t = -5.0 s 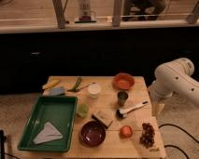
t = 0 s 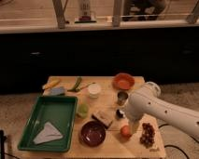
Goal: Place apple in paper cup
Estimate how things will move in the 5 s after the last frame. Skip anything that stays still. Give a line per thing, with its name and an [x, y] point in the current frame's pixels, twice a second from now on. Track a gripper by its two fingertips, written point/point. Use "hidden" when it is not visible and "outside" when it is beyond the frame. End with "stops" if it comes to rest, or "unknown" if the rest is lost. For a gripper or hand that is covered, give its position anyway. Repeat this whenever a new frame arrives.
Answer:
red apple: [126, 132] [126, 132] [126, 132] [126, 132] [126, 132] [126, 132] [125, 130] [125, 128] [126, 125] [127, 123] [128, 120]
robot's right gripper: [130, 130]/[119, 109] [128, 129]/[117, 108] [128, 128]/[116, 108] [127, 130]/[116, 110] [129, 138]/[117, 117] [128, 140]/[118, 119] [125, 137]/[120, 124] [123, 131]/[122, 129] [122, 128]/[122, 127] [124, 124]/[123, 122] [123, 118]/[122, 117]

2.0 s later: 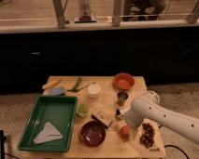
red apple: [126, 132] [126, 132] [125, 130] [125, 128] [126, 125] [127, 123] [128, 120] [125, 117] [121, 114] [118, 111] [115, 108]
robot's right gripper: [129, 138]/[117, 117] [128, 140]/[118, 119] [125, 137]/[120, 124] [123, 131]/[122, 129] [122, 128]/[122, 127] [124, 124]/[123, 122] [123, 118]/[122, 117] [121, 112]/[121, 111] [116, 106]/[115, 105] [110, 100]/[110, 98] [108, 97]/[107, 95]

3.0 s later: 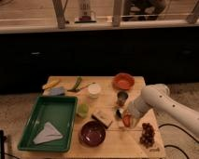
red apple: [128, 120] [125, 117] [121, 114] [118, 111] [115, 108] [112, 105] [109, 102] [106, 99] [102, 96] [99, 93] [96, 90]
robot's right gripper: [123, 118]/[122, 117] [121, 112]/[121, 111] [116, 106]/[115, 105] [110, 100]/[110, 98] [108, 97]/[107, 95] [105, 94]/[105, 93] [102, 92]/[101, 91] [99, 90]/[98, 89] [95, 90]/[94, 89] [93, 90]/[92, 90] [92, 90]/[91, 89]

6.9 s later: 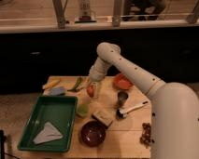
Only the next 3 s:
red apple: [92, 91] [93, 88] [93, 87] [94, 86] [95, 85] stops
robot's right gripper: [87, 90]/[86, 89] [88, 88]/[87, 87] [88, 86]/[87, 86] [89, 86]/[88, 85] [89, 85]/[88, 85] [91, 86]/[88, 84] [96, 89]/[83, 80]

